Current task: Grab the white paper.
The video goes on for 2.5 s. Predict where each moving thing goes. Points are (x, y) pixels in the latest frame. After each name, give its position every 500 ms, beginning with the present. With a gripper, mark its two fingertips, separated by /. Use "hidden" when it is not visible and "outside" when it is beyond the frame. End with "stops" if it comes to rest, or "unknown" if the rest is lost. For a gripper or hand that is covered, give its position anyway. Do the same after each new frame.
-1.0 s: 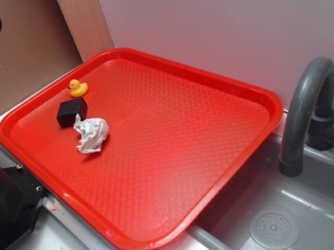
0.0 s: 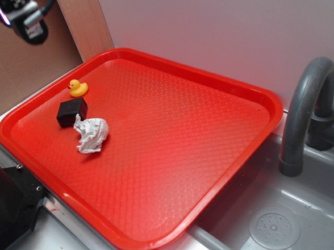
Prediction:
crumpled white paper: (91, 135) (91, 136) (90, 136) (85, 132) (76, 125) (68, 120)
black robot gripper: outside outside (88, 128)/(103, 145) (84, 125)/(98, 140) (77, 120)/(89, 132) (72, 117)/(82, 126)

